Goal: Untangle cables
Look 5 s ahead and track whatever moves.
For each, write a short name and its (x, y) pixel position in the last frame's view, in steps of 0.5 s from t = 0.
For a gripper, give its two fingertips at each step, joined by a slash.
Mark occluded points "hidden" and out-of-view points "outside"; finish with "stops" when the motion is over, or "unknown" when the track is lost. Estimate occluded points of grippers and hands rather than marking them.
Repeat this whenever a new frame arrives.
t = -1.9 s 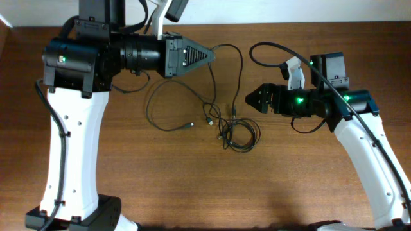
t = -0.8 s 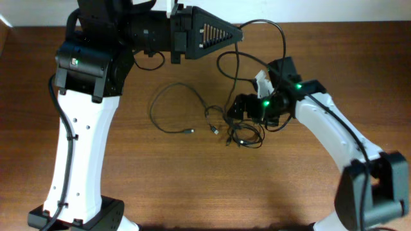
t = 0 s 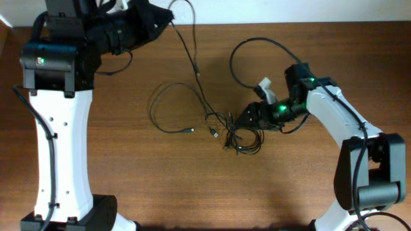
thin black cable: (200, 74) (181, 94) (170, 104) (168, 107) (173, 89) (184, 76) (183, 86) (222, 114) (258, 139) (265, 144) (265, 144)
thick black USB cable: (189, 114) (187, 114) (185, 115) (185, 115) (185, 115) (186, 114) (196, 111) (207, 111) (213, 114) stops
coiled black USB cable: (246, 139) (245, 140) (237, 145) (235, 146) (235, 146) (234, 147) (247, 125) (263, 120) (271, 122) stops
robot's left gripper: (171, 16)/(171, 16) (128, 26)/(128, 26) (113, 33)/(113, 33) (116, 34)/(116, 34) (138, 27)/(138, 27) (144, 24)/(144, 24) (105, 60)/(105, 60) (78, 66)/(79, 65) (68, 69)/(70, 67) (129, 70)/(142, 64) (197, 100)/(219, 102)
robot's right gripper: (237, 123)/(252, 127) (222, 134)/(234, 131) (208, 138)/(221, 132) (194, 150)/(210, 141) (196, 148)/(212, 140) (217, 141)/(233, 140) (254, 117)/(273, 123) (286, 87)/(309, 96) (318, 78)/(344, 90) (279, 92)/(309, 102) (304, 92)/(333, 110)

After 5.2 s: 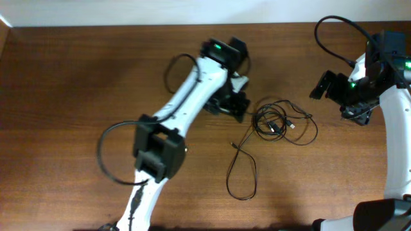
thin black cable: (265, 144) (265, 144) (265, 144) (266, 145) (271, 142) (281, 125) (276, 112) (268, 107) (259, 107) stops
robot's left gripper: (218, 114)/(242, 121) (247, 128)/(264, 138) (255, 127)/(266, 136) (257, 123)/(265, 130) (259, 128)/(259, 128) (282, 102)/(282, 102) (286, 91)/(286, 91) (261, 80)/(261, 80) (256, 81)/(256, 81) (248, 82)/(248, 82) (249, 82)/(249, 82)
robot's right gripper: (311, 95)/(341, 113) (311, 95)/(340, 113) (311, 95)/(340, 113) (311, 95)/(340, 113) (311, 95)/(340, 113) (300, 107)/(327, 124) (292, 120)/(311, 133) (281, 115)/(293, 125) (272, 95)/(278, 109) (295, 86)/(317, 84) (282, 105)/(297, 97)

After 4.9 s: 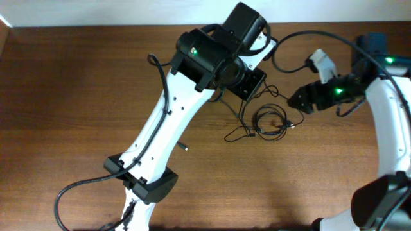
thin black cable: (259, 109) (252, 104) (221, 82) (189, 72) (157, 69) (157, 74) (178, 84) (196, 94) (203, 101) (210, 108) (209, 110)
thick black USB cable: (211, 113) (212, 111) (244, 96) (273, 84) (301, 74) (282, 80) (232, 96) (194, 110) (201, 113) (207, 116) (205, 117)
robot's left gripper: (250, 83)/(250, 83) (247, 80)/(247, 80) (227, 67)/(227, 67) (123, 47)/(123, 47) (89, 48)/(89, 48) (62, 63)/(62, 63) (130, 48)/(130, 48) (195, 58)/(195, 58) (215, 64)/(215, 64) (214, 68)/(214, 68) (210, 71)/(210, 71)
robot's right gripper: (288, 103)/(305, 96) (284, 102)/(284, 101) (303, 97)/(303, 97) (337, 88)/(337, 88) (361, 68)/(362, 68) (389, 47)/(389, 47) (383, 54)/(385, 55) (315, 61)/(324, 64) (246, 84)/(265, 90) (232, 87)/(247, 92) (228, 79)/(246, 88)

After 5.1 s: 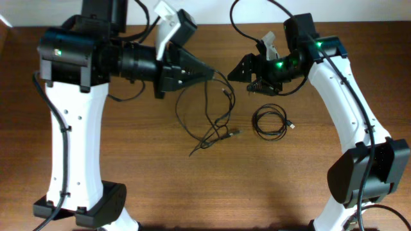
thin black cable: (209, 110) (221, 121) (220, 122) (173, 88) (127, 99) (116, 93) (110, 92) (88, 102) (88, 95) (113, 82) (143, 69)
thick black USB cable: (204, 117) (216, 124) (218, 123) (232, 105) (222, 99) (255, 75) (310, 69) (374, 89) hidden hidden hidden
robot's left gripper: (212, 73)/(212, 73) (230, 83)/(230, 83) (229, 82)/(229, 82) (105, 56)/(105, 56) (44, 75)/(44, 75) (40, 77)/(40, 77) (36, 79)/(36, 79) (34, 79)/(34, 79) (44, 68)/(44, 68) (120, 17)/(120, 17) (141, 10)/(141, 10)
robot's right gripper: (229, 78)/(246, 88) (227, 92)/(239, 97) (238, 99)/(238, 99) (278, 99)/(278, 99) (279, 94)/(279, 94) (300, 34)/(300, 34) outside outside outside outside outside

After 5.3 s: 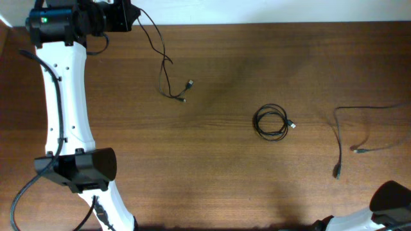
thin black cable: (162, 61) (159, 63) (155, 64) (148, 51) (138, 33) (106, 31) (88, 39) (93, 42) (99, 46) (103, 49) (104, 53)
thick black USB cable: (369, 130) (346, 129) (322, 127) (312, 120) (307, 117) stops
robot's left gripper: (138, 13)/(138, 13) (131, 19)/(131, 19) (120, 8)/(120, 8) (114, 0)/(114, 0) outside outside (4, 28)/(27, 23) (0, 47)/(30, 38) (9, 56)/(37, 46) (44, 62)/(60, 51) (28, 67)/(33, 52)
robot's right gripper: outside (346, 92)/(356, 102) (313, 97)/(341, 113) (299, 92)/(324, 104) (298, 92)/(322, 103) (298, 92)/(322, 103) (298, 96)/(321, 108) (298, 96)/(321, 109) (298, 98)/(322, 110) (297, 101)/(320, 114) (297, 101)/(320, 114)

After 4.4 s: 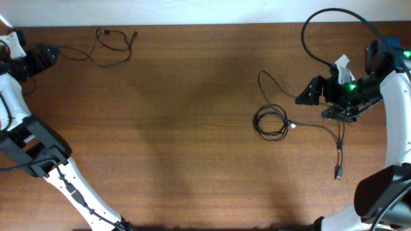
thin black cable: (103, 49) (103, 52) (104, 55) (104, 55) (101, 55) (91, 49) (91, 47) (94, 48) (94, 48) (95, 46) (96, 44)
robot's left gripper: (42, 60)/(60, 49) (24, 61)/(31, 49) (53, 80)/(73, 66) (49, 83)/(65, 77) (54, 77)/(56, 76) (17, 28)/(29, 24) (40, 58)/(65, 48) (74, 67)/(90, 57) (95, 64)/(95, 64) (93, 63)/(93, 63) (91, 60)/(92, 60)

